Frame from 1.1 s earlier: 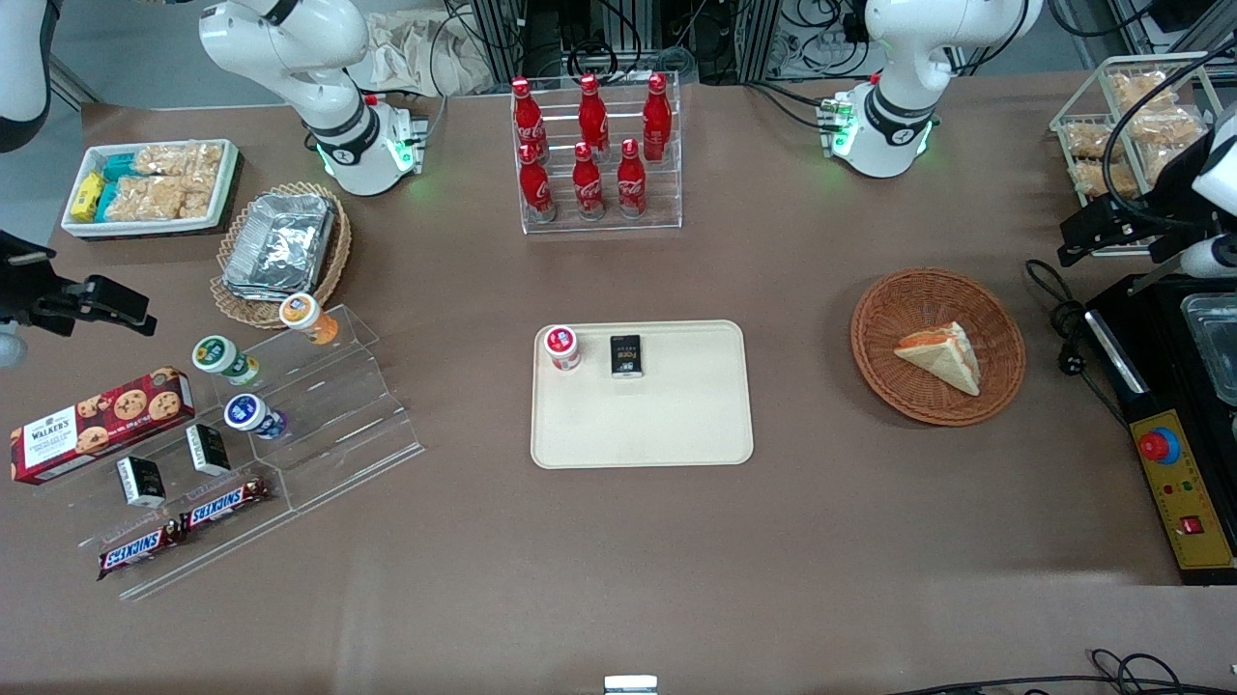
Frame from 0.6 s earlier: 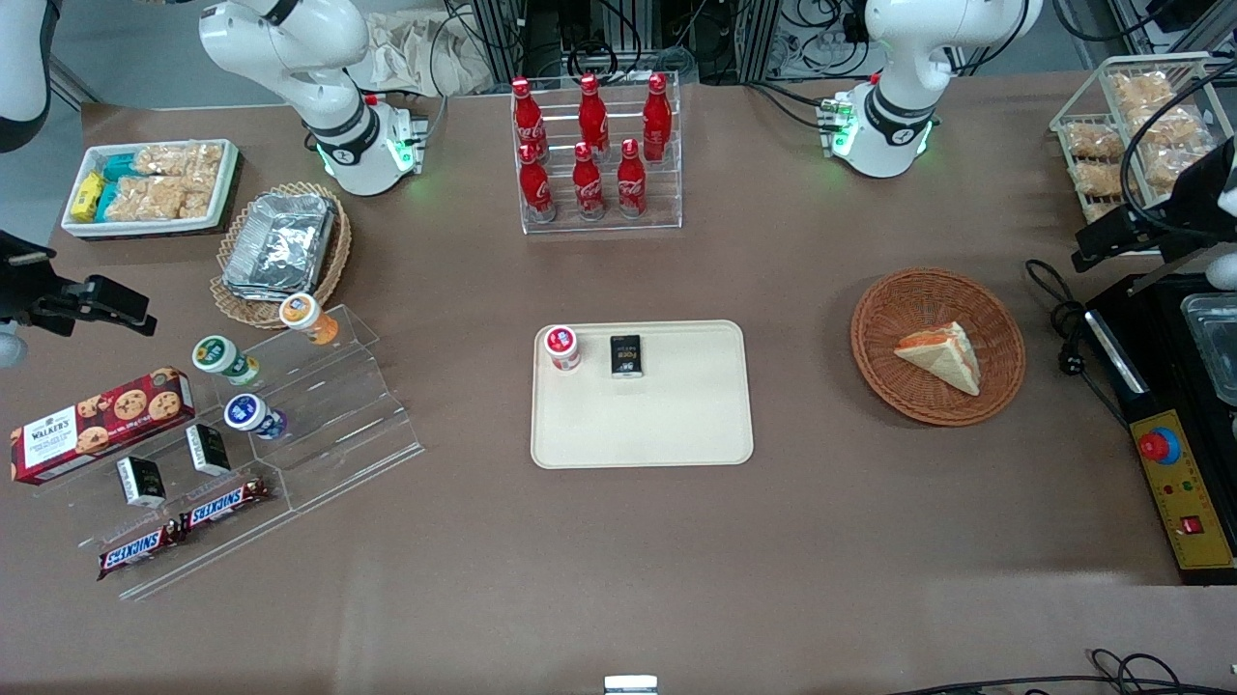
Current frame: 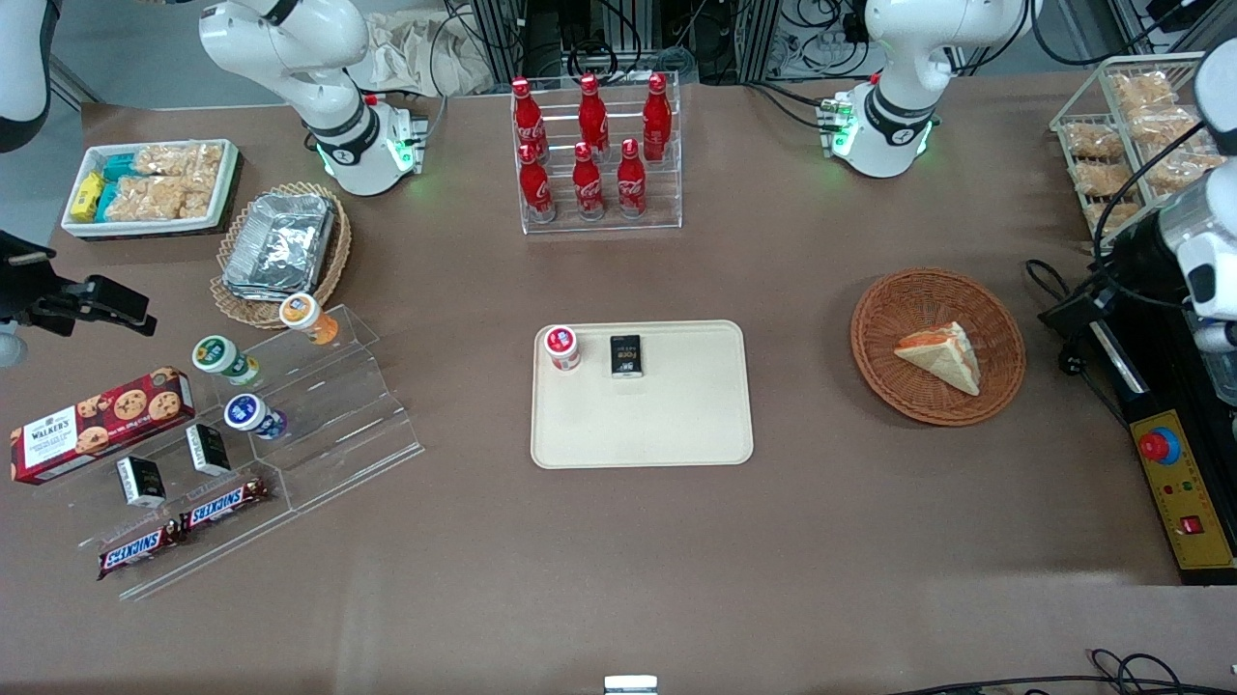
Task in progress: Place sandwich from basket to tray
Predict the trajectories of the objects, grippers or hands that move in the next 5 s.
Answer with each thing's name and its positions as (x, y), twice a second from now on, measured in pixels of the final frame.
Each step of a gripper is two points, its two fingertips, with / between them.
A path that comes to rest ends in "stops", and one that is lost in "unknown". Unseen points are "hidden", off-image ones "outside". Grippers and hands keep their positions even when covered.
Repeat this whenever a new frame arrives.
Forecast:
triangular sandwich: (943, 357) (943, 357) (943, 357) (943, 357) (943, 357) (943, 357) (943, 358) (943, 360) (946, 358) (964, 344) (944, 334)
gripper: (1047, 322)/(1091, 277) (998, 362)/(1014, 310) (965, 373)/(979, 322) (948, 376)/(963, 327) (944, 371)/(960, 323) (944, 374)/(958, 326) (942, 375)/(955, 330) (951, 369)/(953, 358) (956, 366)/(956, 365) (979, 352)/(979, 351) (952, 336)/(954, 334)

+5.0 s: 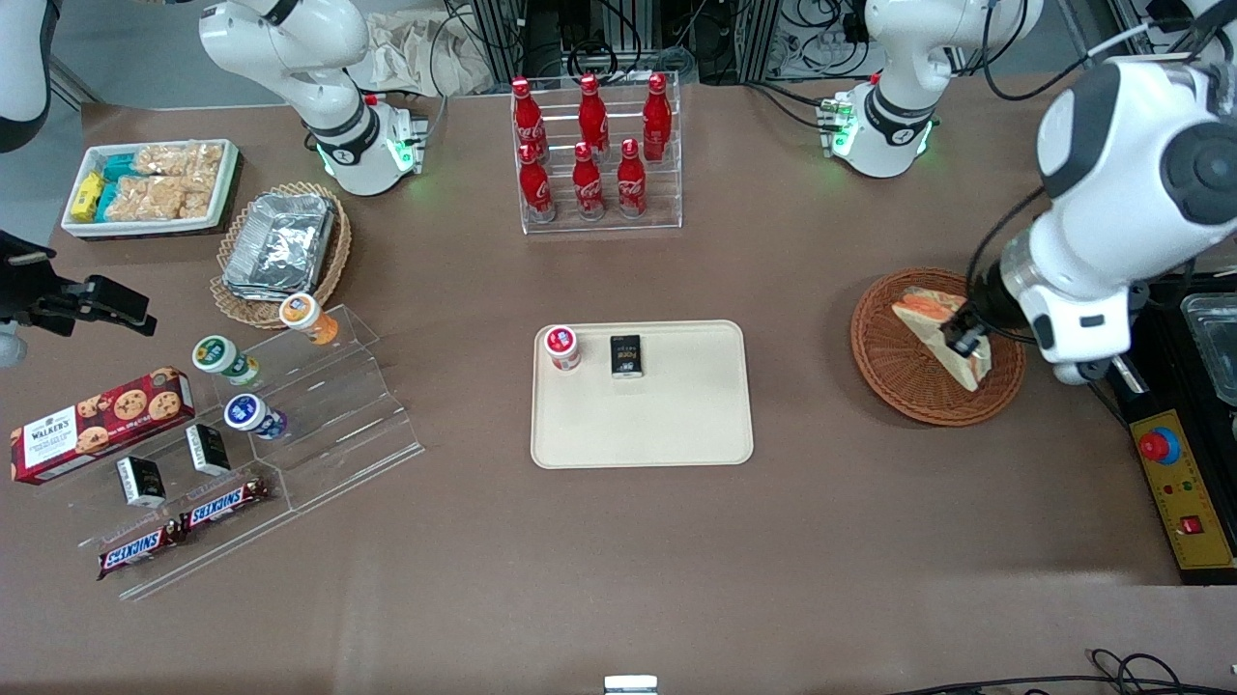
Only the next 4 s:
triangular sandwich: (943, 334) (844, 335) (748, 379) (717, 404) stops
gripper: (950, 335)/(951, 333) (834, 305)/(836, 303) (708, 345)/(710, 344) (683, 391)/(685, 391) (686, 397)/(688, 397) (693, 389)/(695, 389) (681, 394)/(715, 387) (712, 401)/(771, 379) (890, 367)/(953, 331)

